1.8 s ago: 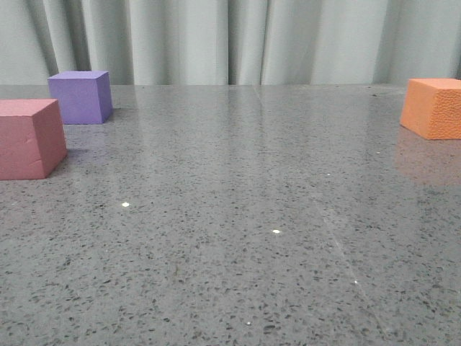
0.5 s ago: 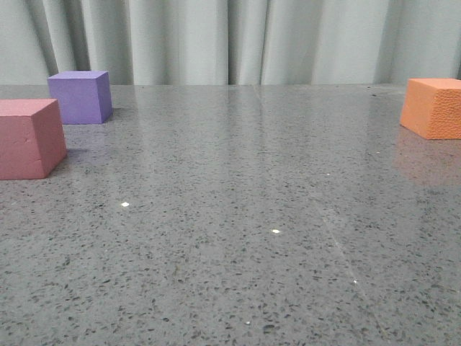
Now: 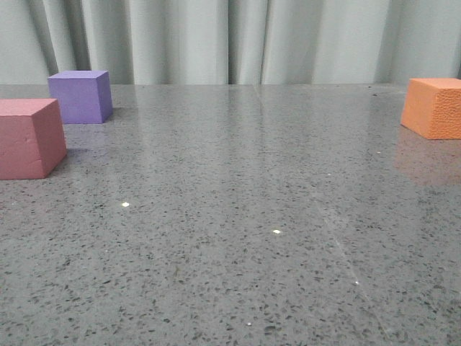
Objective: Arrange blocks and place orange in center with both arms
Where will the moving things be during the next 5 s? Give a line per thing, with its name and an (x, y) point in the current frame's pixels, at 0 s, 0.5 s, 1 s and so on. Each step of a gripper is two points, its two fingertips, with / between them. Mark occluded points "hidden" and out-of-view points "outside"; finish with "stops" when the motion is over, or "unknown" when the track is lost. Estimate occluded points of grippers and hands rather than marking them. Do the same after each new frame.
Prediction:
orange foam block: (438, 108) (438, 108) (438, 108) (438, 108) (437, 98) (416, 87) (316, 79) (252, 95) (234, 111) stops
robot's right gripper: outside outside (444, 33)/outside (422, 75)/outside (431, 97)/outside (414, 66)/(455, 65) (291, 39)/(330, 45) (235, 78)/(276, 80) (216, 92)/(261, 95) (209, 55)/(267, 59) outside

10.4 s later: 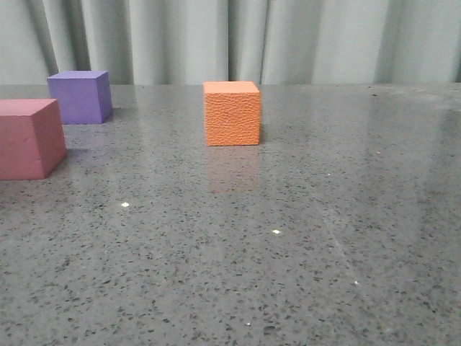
orange foam block: (232, 113) (232, 113) (232, 113) (232, 113) (232, 113) (231, 111) (230, 109) (214, 58) (126, 49) (34, 48) (43, 65)
robot's left gripper: outside outside outside (214, 25)/(274, 20) (201, 37)/(260, 35) (202, 87)/(258, 87) (213, 100)/(250, 100) (204, 44)/(238, 44) outside (17, 32)/(55, 33) (31, 47)/(67, 47)

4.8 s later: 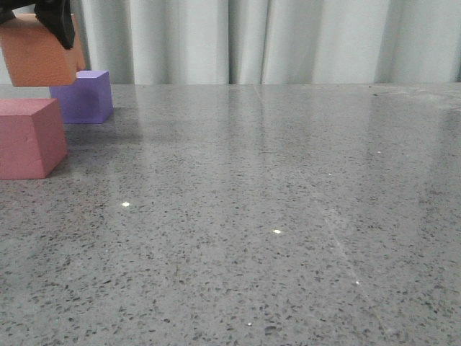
orange foam block: (42, 50) (47, 83) (54, 103) (57, 111) stops
robot's left gripper: (27, 34)/(64, 34) (28, 68)/(63, 68) (42, 91)/(76, 90) (43, 101)/(84, 101) (40, 103)/(89, 103) (21, 67)/(74, 67) outside outside outside outside outside

